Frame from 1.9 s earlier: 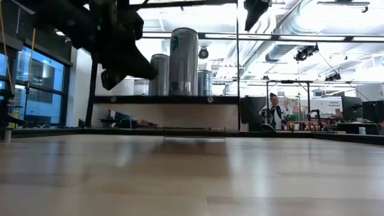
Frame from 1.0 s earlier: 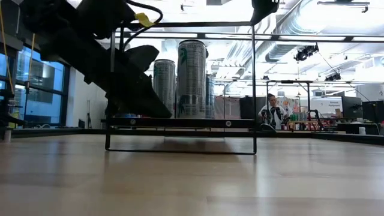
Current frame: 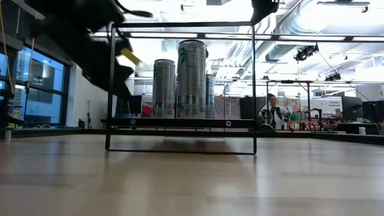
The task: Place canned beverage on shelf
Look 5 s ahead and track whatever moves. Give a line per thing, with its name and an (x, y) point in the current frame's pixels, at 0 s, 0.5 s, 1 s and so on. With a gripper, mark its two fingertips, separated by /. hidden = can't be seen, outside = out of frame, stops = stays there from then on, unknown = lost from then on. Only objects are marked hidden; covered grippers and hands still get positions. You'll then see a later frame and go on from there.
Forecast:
silver can with palm tree: (191, 80) (191, 80) (191, 80) (191, 80) (191, 80) (191, 80) (190, 83) (185, 93) (181, 106) stops
robot's left gripper: (132, 100)/(132, 100) (135, 11)/(135, 11) outside outside outside outside stops
robot's right gripper: outside/(251, 26) outside/(245, 25) (242, 7)/(247, 34) (273, 56)/(275, 59) (204, 54)/(204, 54) (187, 66)/(187, 66) (186, 67)/(186, 67) (185, 67)/(185, 67) (184, 66)/(184, 66) (185, 26)/(185, 26) (177, 7)/(186, 23)

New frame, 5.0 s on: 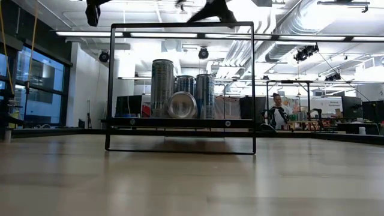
silver can with palm tree: (182, 106) (180, 106) (183, 105) (186, 105) (197, 102) (220, 94) (257, 69) (252, 37) (203, 8) (197, 1) hidden
robot's right gripper: (177, 7)/(186, 23) outside (176, 51)/(202, 64) (173, 97)/(201, 101) (179, 111)/(207, 113) (216, 107)/(231, 104) (268, 69)/(278, 70) (252, 45)/(263, 59) outside/(196, 5) outside outside

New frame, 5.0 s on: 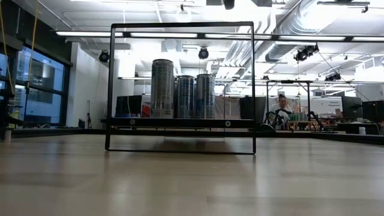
silver can with palm tree: hidden (164, 17) (170, 24) (177, 32) (184, 41) (184, 42) (185, 43) (190, 51) (196, 59) (192, 80) (190, 86)
robot's left gripper: outside outside (182, 30)/(186, 24) (193, 28)/(197, 22) (194, 28)/(197, 22) (194, 28)/(197, 22) (193, 29)/(199, 19) (172, 23)/(175, 11) outside outside (130, 3)/outside
robot's right gripper: outside outside/(203, 4) outside/(205, 0) outside/(196, 14) (183, 1)/(189, 26) (182, 4)/(187, 21) (184, 7)/(188, 21) (201, 8)/(204, 20) (189, 34)/(199, 41) (181, 57)/(194, 63) (182, 61)/(197, 67)

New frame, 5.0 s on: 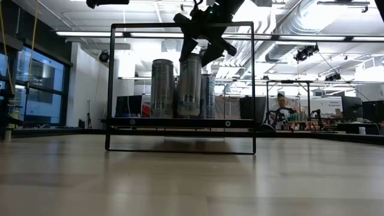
robot's left gripper: (130, 3)/outside (129, 3)/outside (129, 4)/outside (129, 4)/outside (129, 4)/outside (129, 4)/outside (134, 41)/(137, 36) (132, 85)/(132, 85) (142, 96)/(143, 96) (155, 98)/(155, 98) (143, 85)/(143, 85)
robot's right gripper: (182, 61)/(197, 67) (178, 67)/(193, 73) (178, 68)/(193, 73) (178, 68)/(194, 73) (176, 66)/(195, 73) (188, 42)/(206, 50) (232, 20)/(246, 31) (280, 52)/(286, 54) (279, 53)/(280, 53) stops

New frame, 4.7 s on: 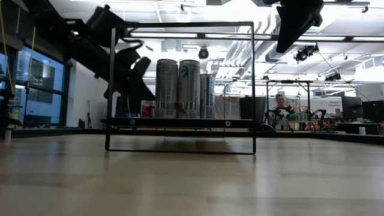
robot's left gripper: (153, 99)/(153, 99) (143, 91)/(143, 91) (153, 95)/(153, 95) (146, 80)/(146, 80) (144, 74)/(144, 74) (141, 80)/(141, 80) (151, 90)/(151, 90) (150, 92)/(150, 92) (150, 93)/(150, 93) (147, 98)/(147, 98) (151, 96)/(151, 96)
robot's right gripper: (279, 53)/(279, 53) (273, 51)/(273, 51) (271, 50)/(271, 50) (272, 47)/(272, 47) (236, 58)/(236, 58) (215, 91)/(215, 91) (211, 95)/(211, 95) (207, 92)/(207, 92) (207, 91)/(207, 91) (217, 80)/(217, 80) (220, 76)/(220, 76)

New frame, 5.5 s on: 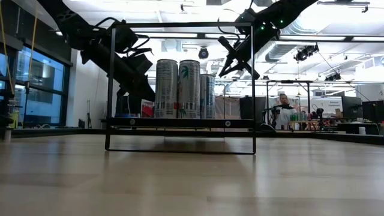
robot's left gripper: (156, 100)/(156, 100) (152, 98)/(152, 98) (148, 95)/(148, 95) (148, 95)/(148, 95) (148, 94)/(148, 94) (138, 33)/(138, 33) outside outside outside outside outside
robot's right gripper: (220, 75)/(220, 75) (226, 85)/(226, 85) (214, 94)/(214, 94) (209, 88)/(209, 88) (208, 84)/(208, 84) (249, 24)/(249, 24) outside outside outside outside outside

